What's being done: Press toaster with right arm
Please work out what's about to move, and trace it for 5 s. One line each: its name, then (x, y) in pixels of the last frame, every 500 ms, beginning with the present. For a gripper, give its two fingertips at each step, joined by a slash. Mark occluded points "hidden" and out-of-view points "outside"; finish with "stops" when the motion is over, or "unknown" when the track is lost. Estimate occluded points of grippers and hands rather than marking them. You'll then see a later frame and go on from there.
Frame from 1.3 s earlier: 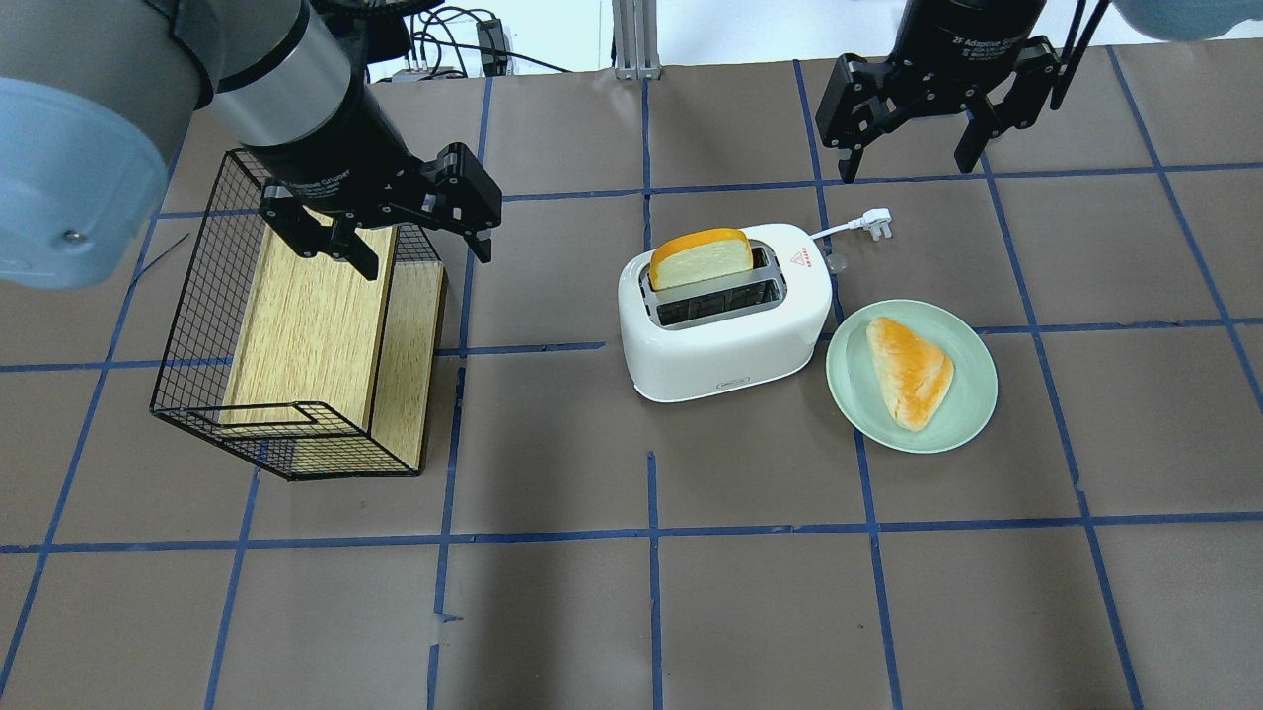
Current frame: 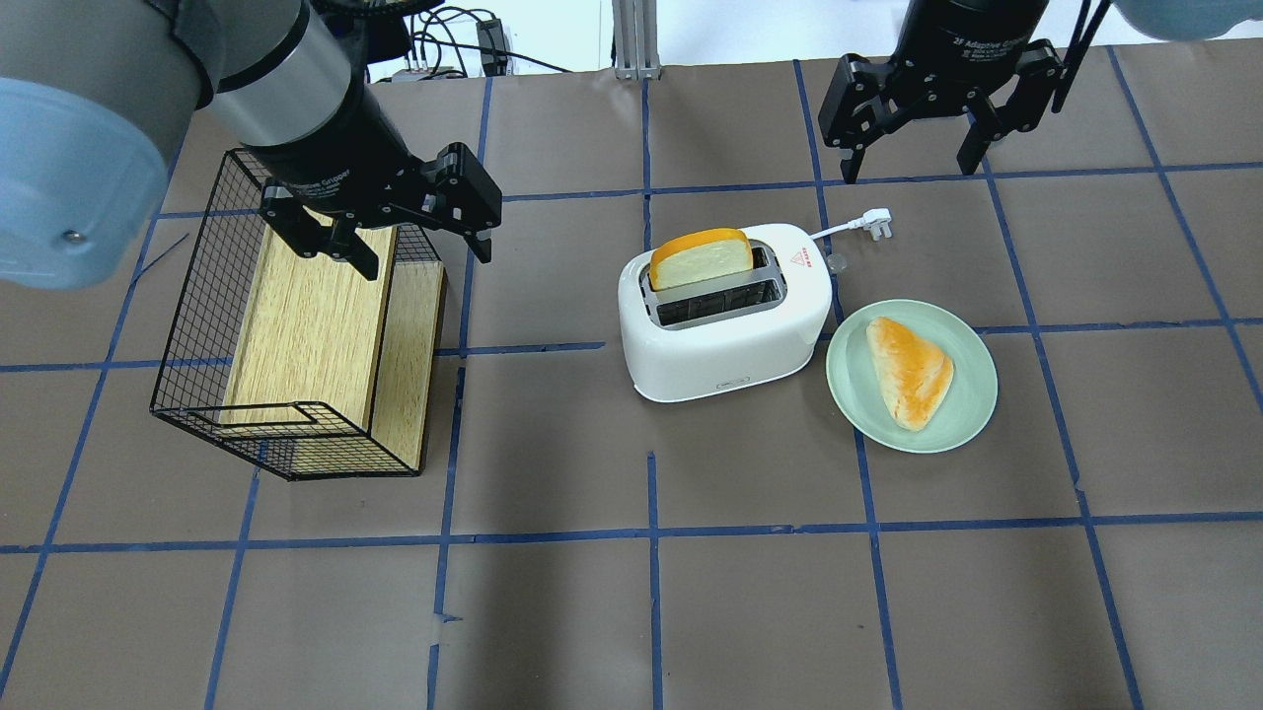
right gripper: (849, 179)/(967, 170) (861, 169)/(942, 162) (874, 159)/(916, 155) (884, 151)/(890, 149) (842, 185)/(848, 181) (852, 228)/(856, 224) (846, 248)/(850, 244) (842, 266)/(846, 262) (840, 275)/(844, 271) stops

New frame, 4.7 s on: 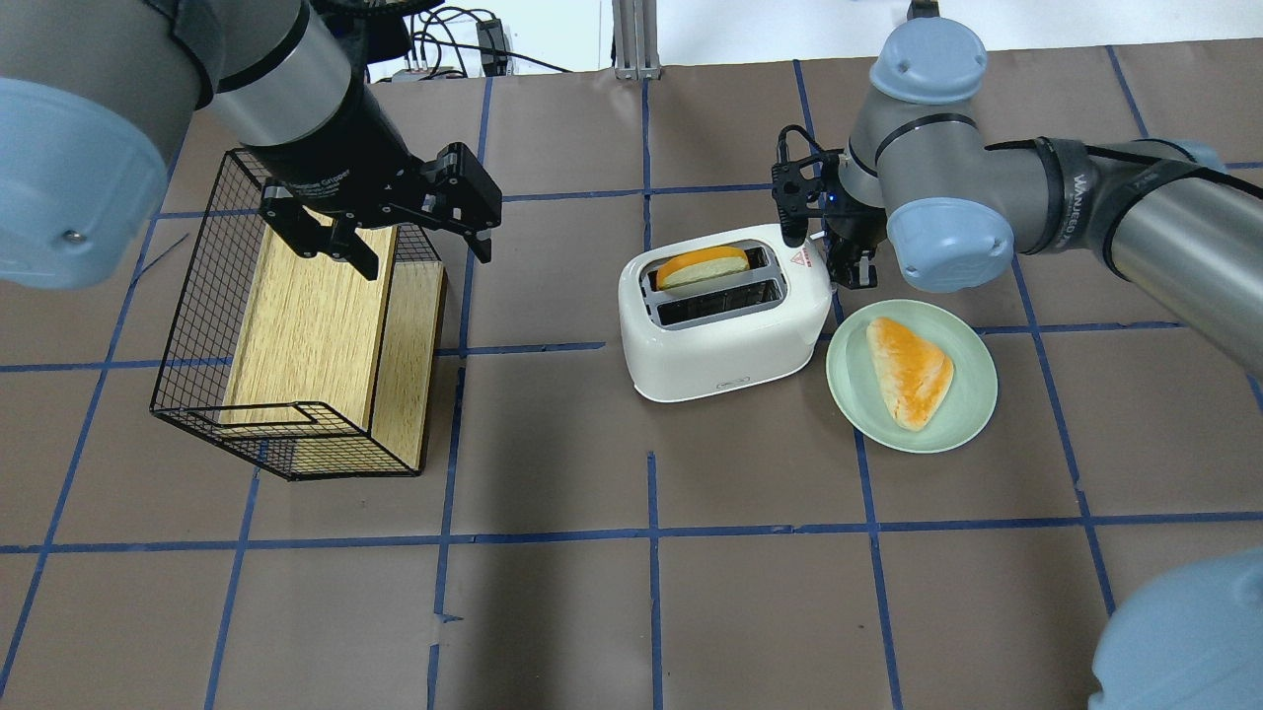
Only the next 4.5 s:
right gripper: (839, 282)/(843, 278) (839, 275)/(843, 271) (852, 245)/(856, 241) (872, 210)/(876, 206) (895, 188)/(901, 188) (901, 194)/(909, 196) (907, 210)/(924, 209) (885, 219)/(958, 213) (867, 216)/(984, 206) (868, 217)/(985, 207)

